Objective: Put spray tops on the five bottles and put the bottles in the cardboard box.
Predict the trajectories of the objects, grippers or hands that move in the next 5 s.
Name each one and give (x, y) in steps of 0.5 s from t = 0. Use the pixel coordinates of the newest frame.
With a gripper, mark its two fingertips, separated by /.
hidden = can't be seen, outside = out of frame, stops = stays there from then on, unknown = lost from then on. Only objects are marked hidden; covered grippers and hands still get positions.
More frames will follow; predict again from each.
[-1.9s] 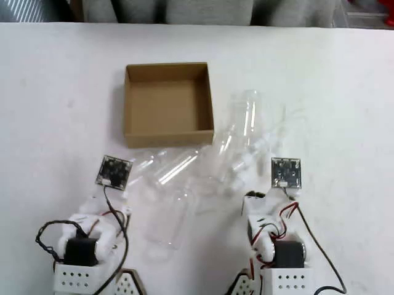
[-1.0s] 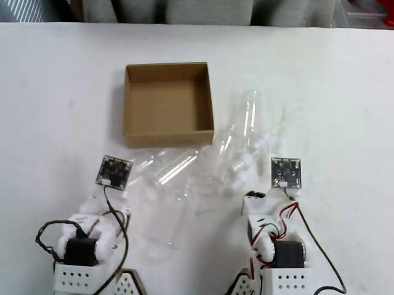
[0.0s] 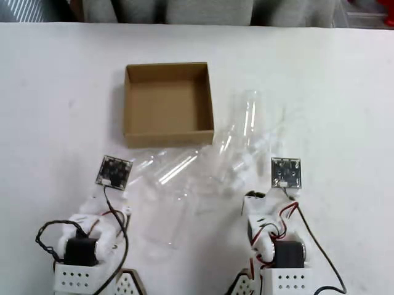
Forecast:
clear plastic bottle: (135, 171) (135, 171) (135, 171) (135, 171) (135, 171) (135, 171) (135, 171) (136, 174) (134, 181) (110, 181) (83, 172)
clear plastic bottle: (169, 217) (169, 217) (169, 217) (169, 217) (169, 217) (169, 217) (169, 217) (170, 217) (175, 218) stops
left gripper: (114, 192)/(119, 193) (113, 185)/(118, 186) (114, 178)/(121, 179) (108, 173)/(115, 175) (106, 165)/(114, 168) (122, 157)/(141, 168) (127, 160)/(146, 170) (133, 164)/(154, 175) (133, 173)/(151, 185) (107, 174)/(127, 186) (75, 165)/(102, 169)
right gripper: (251, 192)/(257, 192) (246, 192)/(251, 193) (269, 176)/(274, 177) (274, 174)/(279, 175) stops

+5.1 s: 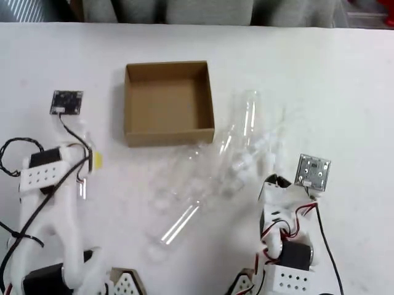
clear plastic bottle: (80, 170) (88, 174) (89, 171) (89, 171) (91, 170) (93, 169) stops
left gripper: (70, 162)/(98, 164) (75, 167)/(105, 168) (76, 165)/(118, 164) (76, 164)/(117, 163) (79, 162)/(117, 162) (83, 160)/(117, 160) (83, 159)/(121, 158) (82, 155)/(122, 155) (84, 154)/(119, 156) (86, 152)/(115, 158) (84, 152)/(113, 156)

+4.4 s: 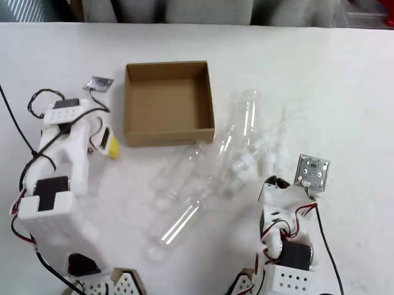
right gripper: (274, 176)/(279, 178) (268, 175)/(273, 176) (262, 174)/(267, 174) (257, 173)/(262, 172) (254, 180)/(258, 177) (257, 188)/(260, 175) (259, 191)/(257, 172) (253, 180)/(249, 159) (255, 174)/(251, 154) (263, 176)/(258, 156) (255, 177)/(251, 159)

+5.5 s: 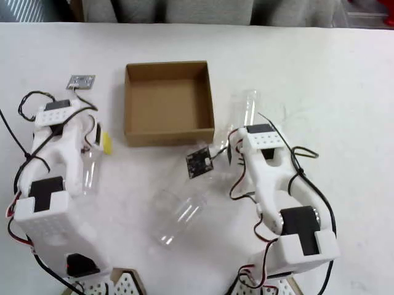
right gripper: (259, 175)/(255, 161) (259, 172)/(261, 160) (312, 155)/(324, 152) outside outside outside outside outside outside outside outside

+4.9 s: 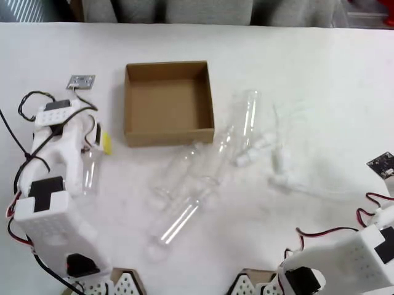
clear plastic bottle: (91, 165) (91, 165) (91, 165) (91, 165) (91, 165) (91, 165) (95, 148) (99, 127) (114, 115) (143, 138) (156, 149)
white spray top: hidden hidden hidden hidden (244, 47) (212, 82) (207, 92) (210, 92) (214, 92) (241, 82) (233, 84)
left gripper: (81, 152)/(110, 154) (81, 152)/(110, 154) (81, 152)/(110, 154) (81, 152)/(110, 154) (81, 152)/(110, 154) (81, 152)/(110, 154) (84, 133)/(115, 135) (88, 109)/(122, 112) (103, 93)/(139, 99) (137, 116)/(168, 124) (153, 127)/(183, 135)
right gripper: outside outside (379, 157)/(390, 162) (328, 119)/(341, 123) (249, 58)/(266, 57) (200, 81)/(220, 77) (194, 89)/(214, 85) (198, 88)/(217, 85) (202, 88)/(222, 84) (228, 75)/(251, 75) (220, 75)/(247, 78)

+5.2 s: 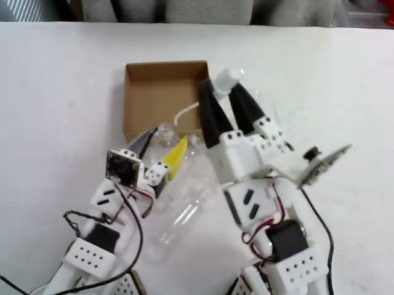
white spray top: (219, 88) (199, 82) (195, 86) (185, 94) (179, 99) (176, 104) (163, 117) (161, 121) (163, 122) stops
right gripper: (207, 79)/(235, 82) (187, 73)/(214, 74) (182, 78)/(208, 78) (172, 88)/(197, 87) (167, 93)/(189, 93) (164, 98)/(185, 97) (151, 116)/(171, 110) (149, 121)/(168, 113) (152, 121)/(171, 114) (154, 123)/(173, 115) (154, 123)/(174, 116)

